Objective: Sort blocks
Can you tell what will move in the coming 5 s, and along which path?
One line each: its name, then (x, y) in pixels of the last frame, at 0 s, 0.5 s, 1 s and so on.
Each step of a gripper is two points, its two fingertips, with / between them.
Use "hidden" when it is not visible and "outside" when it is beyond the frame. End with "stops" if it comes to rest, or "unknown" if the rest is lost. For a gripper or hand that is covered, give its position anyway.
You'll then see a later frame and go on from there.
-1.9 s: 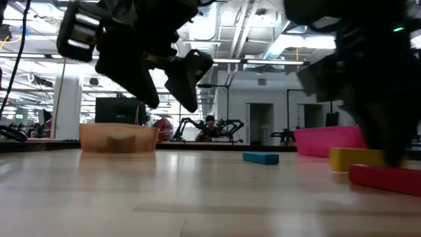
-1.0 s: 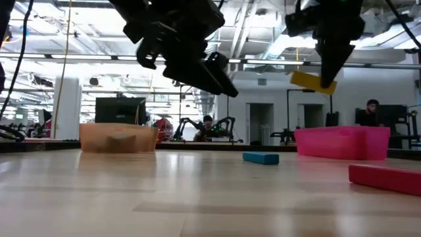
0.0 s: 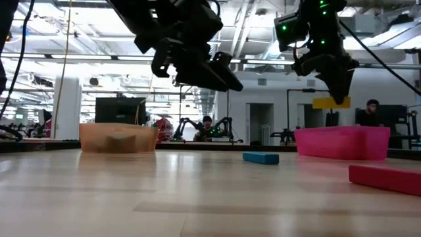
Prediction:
yellow block: (331, 103) (338, 129) hidden hidden hidden hidden hidden hidden hidden hidden hidden
blue block: (261, 158) (261, 158) (261, 158) (261, 158) (249, 157) (232, 157) (228, 157) (227, 157) (227, 157) (215, 157) (215, 157)
robot's left gripper: (242, 87)/(228, 88) (243, 116)/(227, 118) (250, 123)/(236, 127) (243, 129)/(231, 132) (211, 157)/(197, 160) (211, 157)/(198, 162) (219, 152)/(212, 157) (228, 147)/(221, 151) (222, 148)/(219, 153) (224, 135)/(221, 139) (207, 141)/(204, 143)
robot's right gripper: (342, 103)/(344, 102) (339, 104)/(343, 103) (329, 103)/(337, 102) (263, 104)/(273, 110) (252, 153)/(264, 152) (226, 143)/(238, 148) (254, 157)/(265, 158) (222, 140)/(234, 145) (242, 157)/(255, 159) (215, 151)/(228, 156) (260, 113)/(269, 118)

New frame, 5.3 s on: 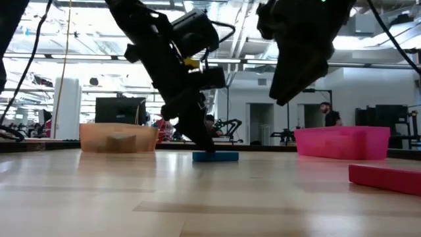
blue block: (215, 157) (216, 157) (190, 129) (156, 101) (123, 106) (116, 128) hidden hidden hidden hidden hidden
red block: (389, 180) (389, 180) (389, 180) (389, 180) (389, 180) (389, 180) (389, 180) (392, 180) (394, 180) (365, 141) (328, 85)
robot's left gripper: (215, 147)/(215, 152) (209, 158)/(210, 162) (195, 154)/(193, 156) (150, 94)/(150, 96) (117, 108)/(118, 110) (113, 124)/(115, 125) (113, 123)/(116, 126) (119, 119)/(123, 123) (134, 98)/(137, 99) (162, 69)/(160, 65) (178, 88)/(169, 87)
robot's right gripper: (270, 98)/(278, 104) (280, 97)/(287, 102) (290, 94)/(295, 100) (302, 90)/(304, 97) (321, 74)/(321, 88) (373, 88)/(367, 109) (406, 118)/(396, 137) (399, 153)/(398, 159) (410, 196)/(404, 181) (367, 154)/(366, 150) (313, 74)/(317, 73)

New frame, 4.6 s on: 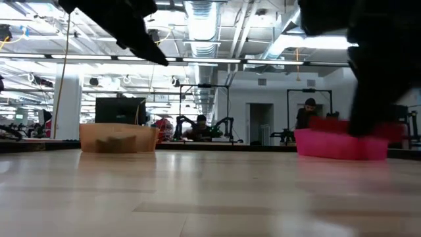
red block: (356, 128) (321, 75) (327, 58) (344, 51) hidden hidden hidden hidden hidden hidden hidden
robot's left gripper: (167, 65)/(164, 60) (180, 96)/(170, 96) (183, 106)/(168, 107) (179, 108)/(161, 110) (180, 107)/(163, 109) (185, 102)/(169, 103) (185, 101)/(171, 101) (184, 102)/(169, 101) (178, 104)/(161, 103) (168, 41)/(155, 33) outside
robot's right gripper: (348, 133)/(349, 130) (312, 70)/(315, 68) (311, 62)/(315, 60) (325, 60)/(328, 59) (404, 29)/(406, 31) outside outside outside outside outside outside

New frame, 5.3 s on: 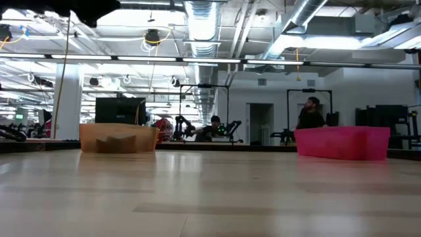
robot's left gripper: (119, 4)/outside (110, 11)/outside (113, 29)/(97, 13) (114, 31)/(100, 15) (114, 35)/(100, 19) (115, 48)/(102, 35) (115, 54)/(102, 43) (115, 60)/(101, 51) (111, 87)/(95, 83) stops
robot's right gripper: outside outside/(360, 8) (369, 8)/(362, 25) outside outside outside outside/(344, 13) (366, 17)/(339, 29) (368, 49)/(339, 54) (371, 71)/(341, 71) (371, 72)/(341, 72)

